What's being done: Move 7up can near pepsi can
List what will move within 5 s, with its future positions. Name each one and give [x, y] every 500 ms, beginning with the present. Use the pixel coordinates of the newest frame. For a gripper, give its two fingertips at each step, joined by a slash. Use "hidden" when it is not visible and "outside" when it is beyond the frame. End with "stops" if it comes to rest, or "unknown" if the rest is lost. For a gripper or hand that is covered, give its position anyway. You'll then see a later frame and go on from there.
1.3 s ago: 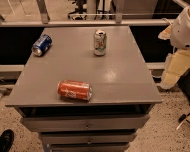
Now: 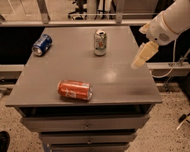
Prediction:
white 7up can: [100, 42] [100, 42] [100, 42] [96, 43] [92, 40] [87, 36] [80, 32] [74, 28] [67, 28] [61, 31] [56, 34]
robot gripper with yellow fingers: [134, 67]/[140, 30] [115, 60]/[127, 30] [102, 56]/[115, 29] [91, 52]/[101, 33] [86, 46]/[92, 32] [81, 39]/[86, 30] [74, 35]/[79, 26] [67, 31]/[72, 22] [60, 30]/[66, 22] [54, 32]/[59, 24] [49, 36]/[55, 28]

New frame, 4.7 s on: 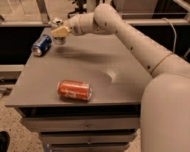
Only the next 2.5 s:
white 7up can: [58, 31] [56, 35] [55, 38] stops
robot gripper with yellow fingers: [52, 33]/[57, 25] [49, 37]/[55, 29] [48, 39]/[54, 31] [48, 41]/[55, 30] [48, 44]/[57, 29] [48, 45]/[58, 29]

